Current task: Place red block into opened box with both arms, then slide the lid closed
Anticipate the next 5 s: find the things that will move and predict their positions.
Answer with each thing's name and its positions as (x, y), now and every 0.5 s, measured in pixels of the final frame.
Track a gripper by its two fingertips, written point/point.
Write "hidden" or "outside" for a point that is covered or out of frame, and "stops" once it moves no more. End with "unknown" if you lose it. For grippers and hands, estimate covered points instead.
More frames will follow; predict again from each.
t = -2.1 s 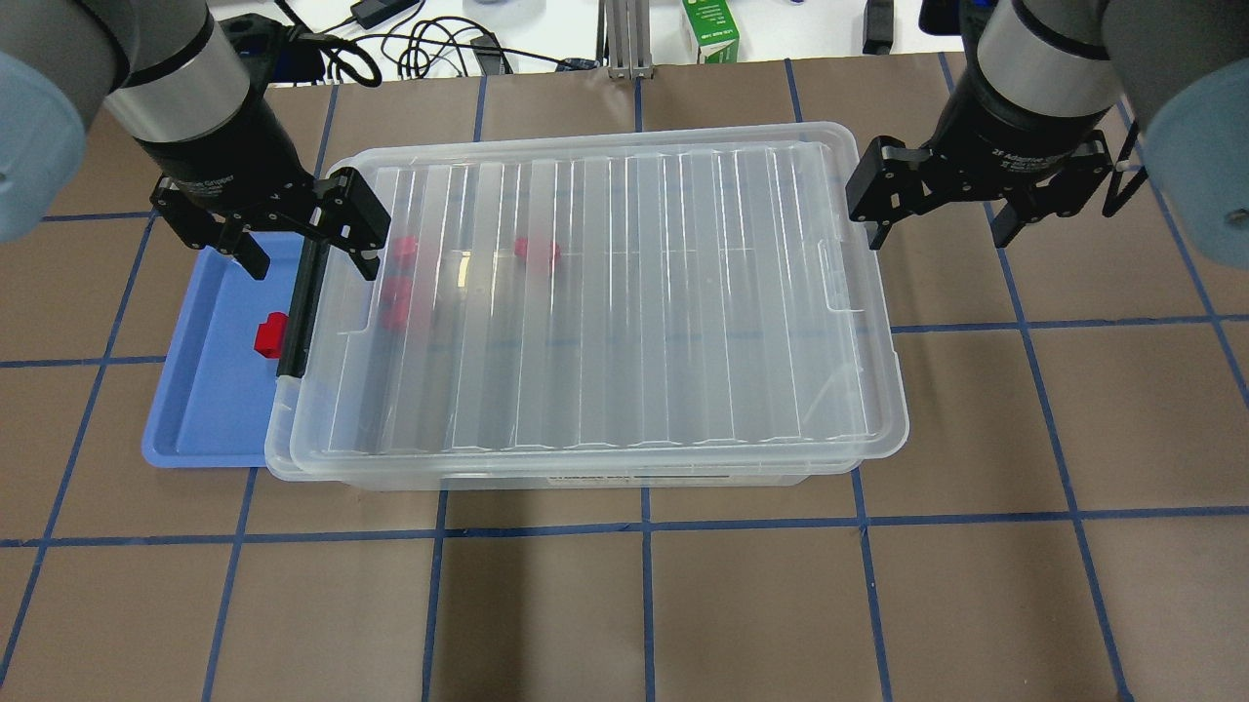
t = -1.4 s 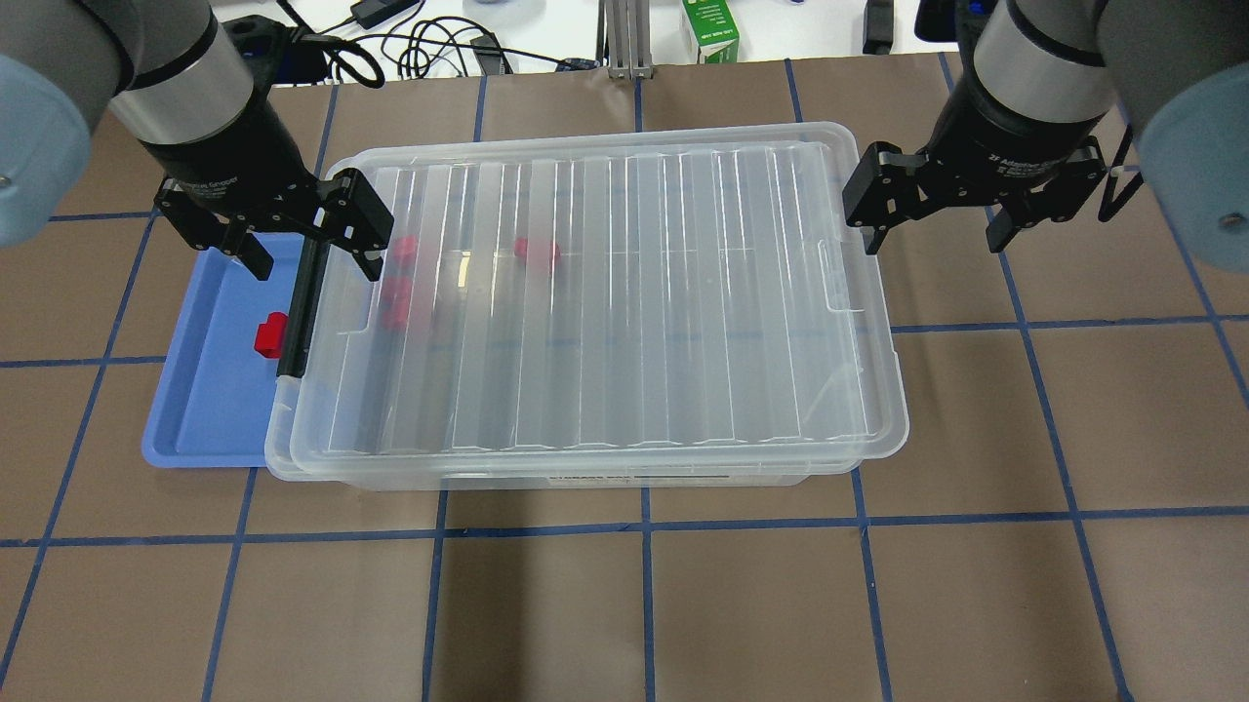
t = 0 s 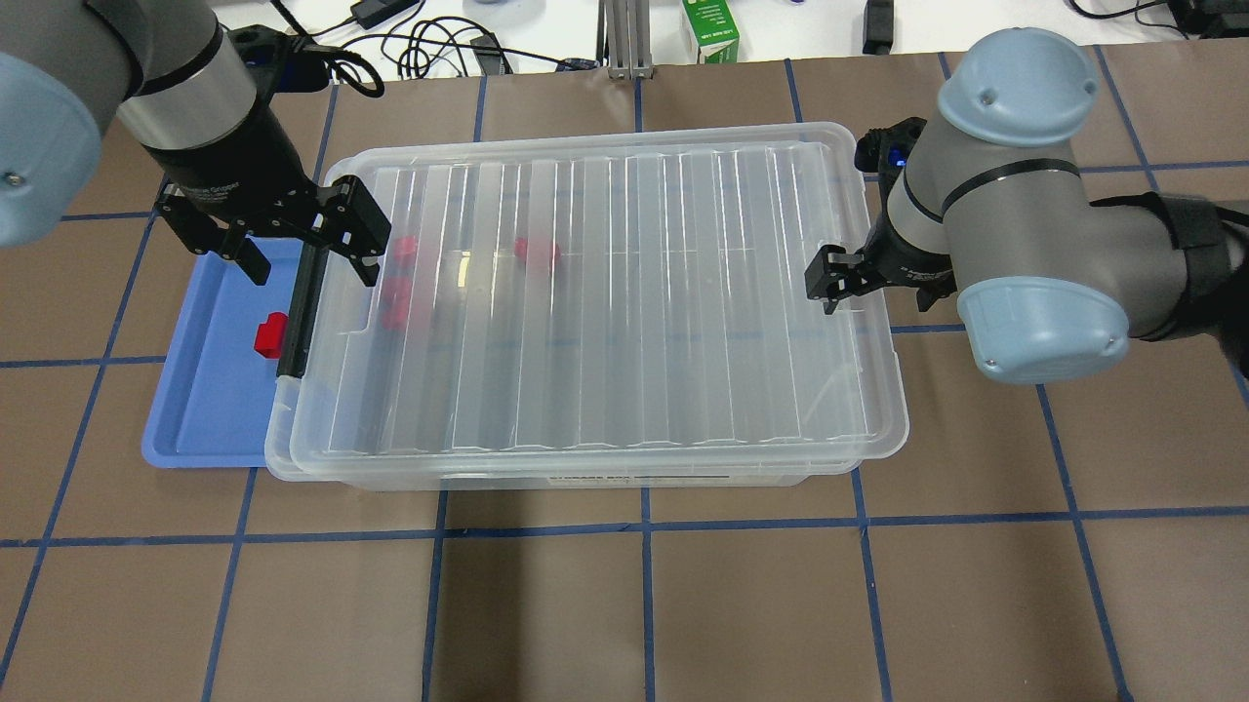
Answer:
clear plastic lid: (595, 296) (609, 294) (614, 294) (659, 293) (704, 291) (752, 293) (793, 294) stops
robot's left gripper: (270, 278)/(369, 278) (265, 289)/(363, 288) (259, 278)/(358, 277) (211, 262)/(309, 255) (132, 242)/(225, 235) (108, 247)/(194, 242) (139, 255)/(217, 252) (175, 279)/(245, 276) (203, 302)/(268, 298) (215, 324)/(277, 319) (227, 338)/(287, 332)
robot's right gripper: (833, 302)/(919, 301) (851, 294)/(936, 295) (863, 284)/(947, 284) (915, 284)/(1000, 282) (964, 284)/(1048, 277) (1019, 287)/(1104, 276) (1061, 292)/(1147, 279) (1066, 291)/(1151, 278) (1070, 290)/(1156, 277) (1080, 280)/(1170, 268) (1120, 253)/(1225, 245)

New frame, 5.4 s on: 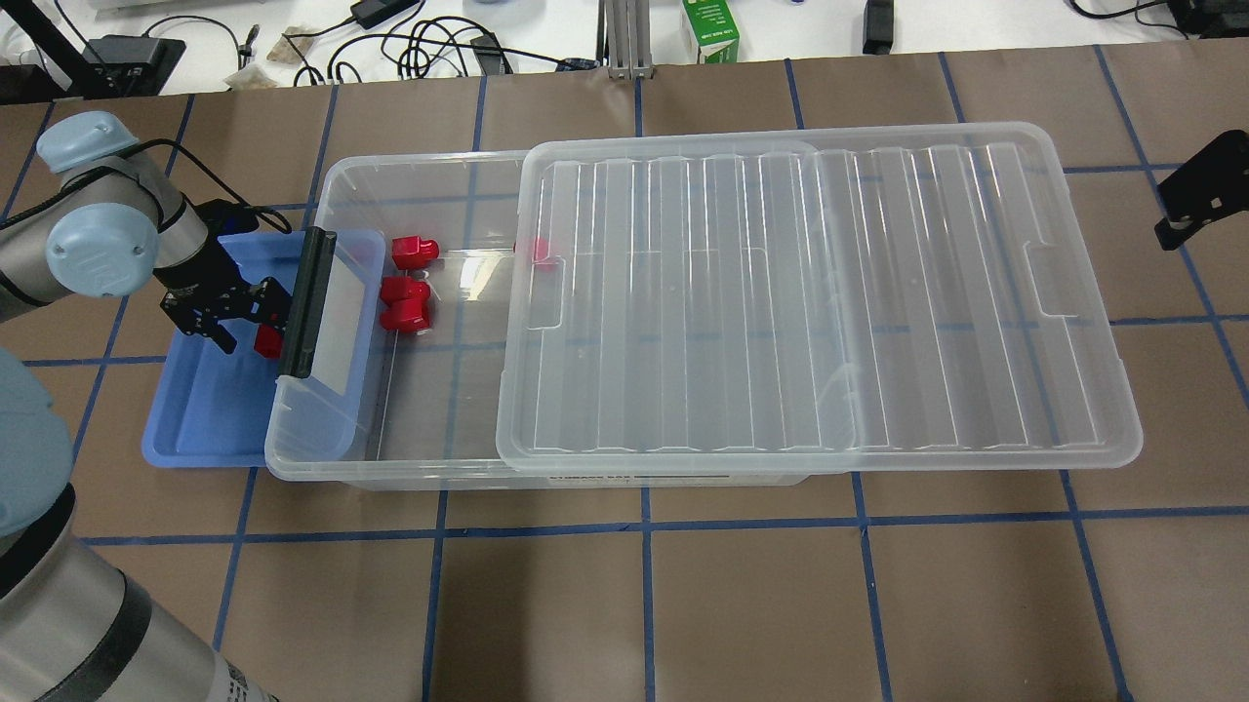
red block: (271, 335) (261, 336) (244, 313) (215, 269) (186, 224) (241, 221) (337, 265) (388, 301) (414, 326) (427, 336) (439, 345)
robot's left gripper: (236, 350)/(294, 344) (257, 354)/(281, 352) (242, 329)/(264, 327) (184, 273)/(210, 272) (147, 232)/(177, 230) (237, 233)/(269, 229) (338, 289)/(368, 285) (389, 328)/(416, 323) (414, 344)/(440, 341) (428, 350)/(453, 346) (435, 362)/(459, 358)
robot's right gripper: (1166, 238)/outside (1112, 236)/(1236, 231) (990, 247)/(1112, 244) (975, 248)/(1095, 245) (976, 218)/(1096, 215) stops

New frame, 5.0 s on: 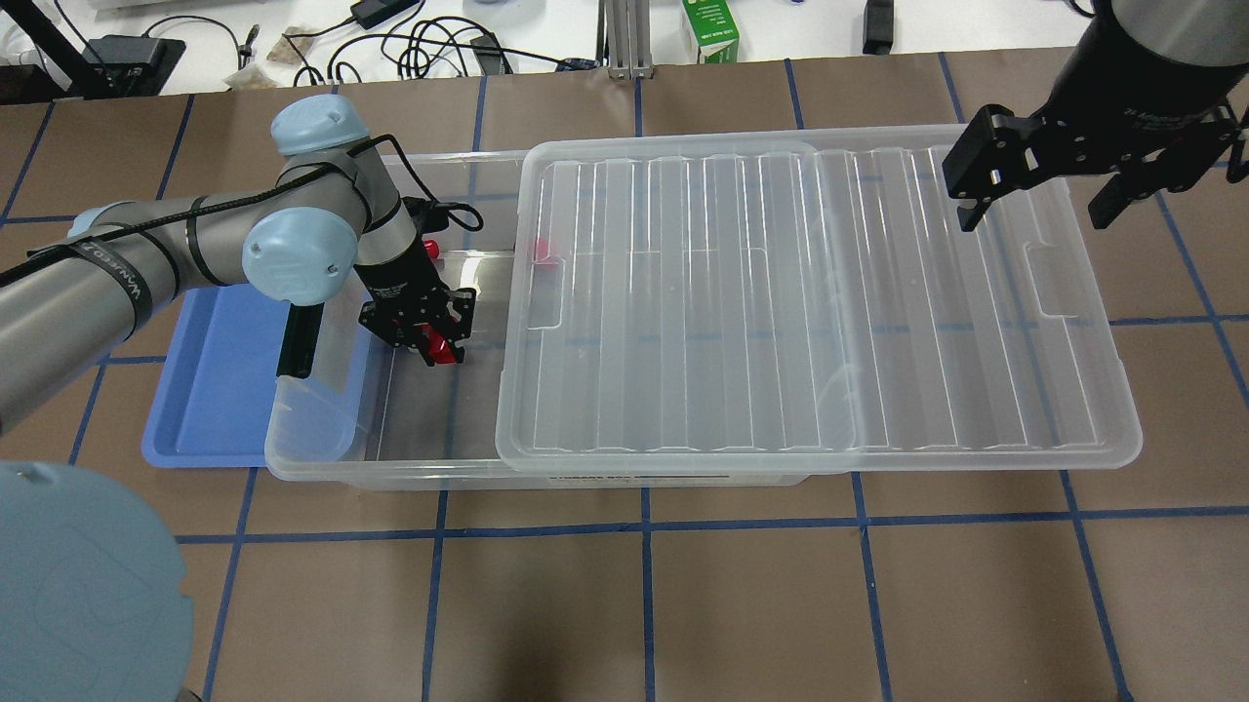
clear plastic lid: (802, 294) (802, 294) (802, 294) (802, 294) (802, 294) (802, 294) (794, 293) (756, 291) (681, 293) (626, 295) (591, 296)
robot's left gripper: (435, 361)/(459, 358) (436, 372)/(462, 369) (399, 343)/(466, 335) (353, 264)/(430, 255) (277, 213)/(372, 203) (244, 227)/(348, 221) (261, 278)/(366, 275) (258, 295)/(363, 297) (259, 313)/(364, 316) (252, 314)/(356, 316) (248, 313)/(352, 314)
robot's right gripper: (969, 220)/(1089, 218) (969, 221)/(1089, 219) (979, 218)/(1099, 214) (1108, 217)/(1226, 210) (1172, 255)/outside (1115, 308)/(1204, 299) (1101, 312)/(1189, 305) (1057, 303)/(1144, 300) (979, 296)/(1065, 295) (925, 296)/(1011, 294) (890, 298)/(974, 293)

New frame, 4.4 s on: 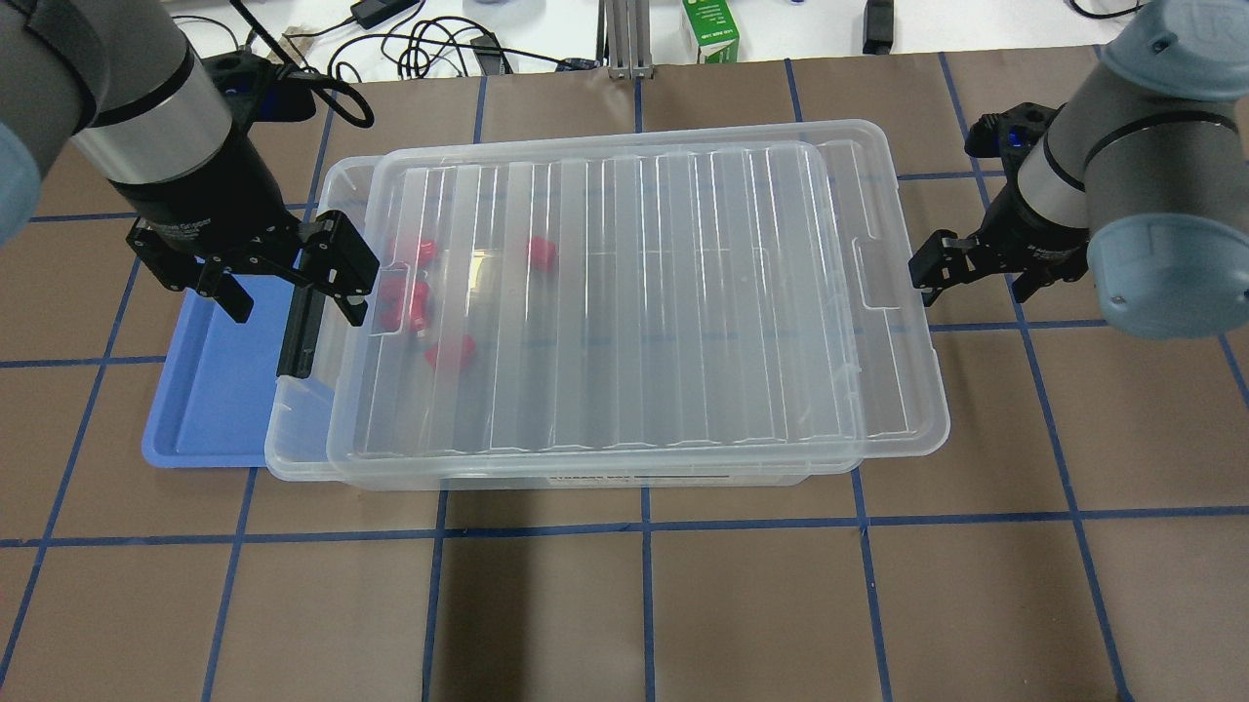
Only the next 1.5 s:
clear plastic lid: (630, 294) (595, 296) stops
robot's right gripper: (930, 296)/(1015, 294) (893, 298)/(977, 293) (886, 286)/(970, 281) (899, 250)/(995, 242)

